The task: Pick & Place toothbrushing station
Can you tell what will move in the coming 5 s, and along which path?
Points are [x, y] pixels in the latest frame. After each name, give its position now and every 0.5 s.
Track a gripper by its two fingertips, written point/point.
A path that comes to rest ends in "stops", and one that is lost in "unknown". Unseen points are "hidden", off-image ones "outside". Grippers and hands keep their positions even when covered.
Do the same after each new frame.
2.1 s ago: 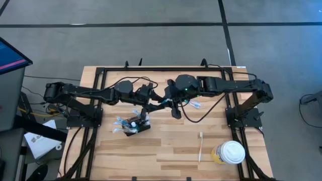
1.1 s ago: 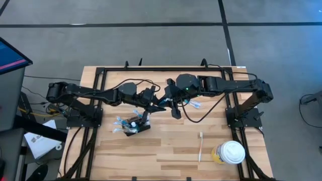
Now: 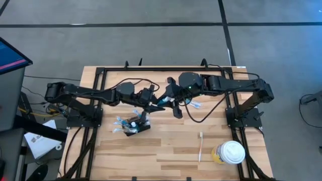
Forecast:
small blue mouthwash bottle with white cap: [164, 101] [156, 99] [155, 98] [154, 97] [154, 97] [152, 94] [144, 92] [140, 92] [142, 92] [145, 91] [147, 91]
robot's left gripper: [166, 105]/[165, 108] [156, 100]/[156, 102] [156, 98]/[155, 101] [155, 97]/[155, 100] [156, 98]/[155, 100] [153, 95]/[153, 98] [146, 94]/[146, 96] [142, 94]/[142, 97] [144, 93]/[144, 96] [148, 93]/[148, 96] [149, 92]/[149, 95]
robot's right gripper: [158, 106]/[157, 101] [158, 103]/[157, 98] [156, 102]/[155, 97] [156, 101]/[155, 96] [157, 101]/[156, 96] [167, 100]/[166, 95] [156, 101]/[155, 96] [149, 99]/[149, 94] [150, 95]/[150, 90] stops

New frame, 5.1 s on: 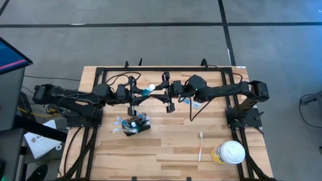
small blue mouthwash bottle with white cap: [148, 90] [151, 91] [151, 91] [151, 94] [151, 98] [151, 103] [152, 107] stops
robot's left gripper: [150, 92]/[150, 95] [154, 92]/[154, 95] [154, 92]/[154, 95] [153, 92]/[153, 99] [140, 91]/[140, 97] [140, 96]/[140, 101] [147, 98]/[147, 104] [149, 100]/[149, 105] [148, 98]/[148, 104] [152, 101]/[152, 110] [154, 104]/[155, 112]
robot's right gripper: [149, 95]/[149, 90] [149, 95]/[149, 90] [149, 94]/[148, 92] [148, 97]/[148, 95] [149, 101]/[148, 99] [151, 107]/[151, 106] [152, 110]/[151, 108] stops

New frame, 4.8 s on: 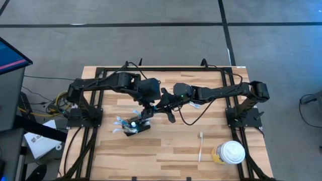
small blue mouthwash bottle with white cap: [153, 109] [153, 109] [153, 109] [149, 109] [144, 111] [139, 115] hidden hidden hidden [139, 121] [138, 121]
robot's left gripper: [154, 103]/[154, 112] [154, 105]/[154, 111] [154, 106]/[154, 109] [149, 108]/[149, 110] [143, 109]/[143, 112] [139, 113]/[139, 116] [133, 117]/[133, 120] [133, 118]/[134, 121] [134, 121]/[135, 123] [135, 120]/[135, 122] [136, 118]/[137, 121]
robot's right gripper: [153, 112]/[152, 110] [153, 112]/[152, 110] [153, 112]/[153, 110] [153, 113]/[153, 109] [154, 114]/[154, 110] [155, 114]/[155, 110] [156, 115]/[155, 111] [157, 115]/[156, 111] [159, 116]/[159, 112] stops

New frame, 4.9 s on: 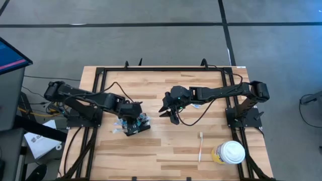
robot's left gripper: [136, 120]/[137, 122] [137, 117]/[138, 120] [137, 119]/[138, 122] [136, 122]/[137, 124] [138, 122]/[139, 125] [138, 124]/[139, 126] [139, 124]/[140, 127] [138, 125]/[139, 128] [138, 125]/[139, 129] [138, 123]/[139, 127] [136, 122]/[137, 125]

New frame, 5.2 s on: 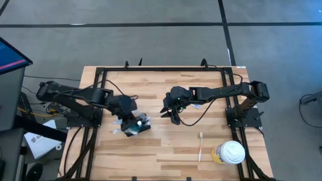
blue toothbrush in clear wrapper: [188, 102] [188, 102] [188, 102] [188, 102] [188, 102] [188, 102] [187, 102] [187, 103] [183, 101] [176, 97] [171, 98]
robot's left gripper: [135, 120]/[136, 124] [133, 111]/[133, 115] [131, 109]/[132, 113] [131, 109]/[132, 113] [131, 109]/[132, 113] [131, 109]/[132, 113] [131, 109]/[132, 113] [132, 109]/[132, 113] [133, 107]/[134, 111] [145, 106]/[145, 110] [150, 99]/[150, 103]
robot's right gripper: [161, 117]/[161, 113] [170, 112]/[170, 109] [187, 110]/[188, 107] [191, 105]/[193, 102] [195, 107]/[196, 104] [195, 107]/[197, 104] [196, 108]/[197, 106] [197, 106]/[198, 105] [195, 103]/[195, 103] [190, 99]/[190, 99] [186, 96]/[186, 96]

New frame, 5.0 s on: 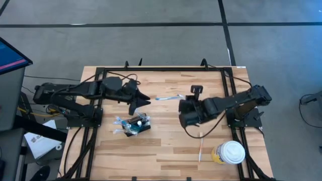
blue toothbrush in clear wrapper: [171, 98] [168, 106] [167, 106] [165, 106] [164, 106] [163, 104] [162, 102] [157, 95] [153, 93] [151, 93] [149, 92]
robot's left gripper: [150, 99]/[150, 103] [158, 99]/[158, 101] [160, 107]/[160, 109] [160, 112]/[159, 114] [159, 115]/[159, 116] [158, 114]/[158, 115] [155, 106]/[155, 107] [150, 100]/[150, 101] [144, 98]/[144, 98] stops
robot's right gripper: [186, 96]/[186, 96] [184, 101]/[184, 101] [178, 101]/[178, 101] [176, 100]/[176, 100] [175, 99]/[175, 99] [175, 102]/[175, 100] [176, 102]/[177, 100] [177, 102]/[178, 100] [186, 96]/[188, 94] [181, 100]/[181, 100] [152, 104]/[152, 104]

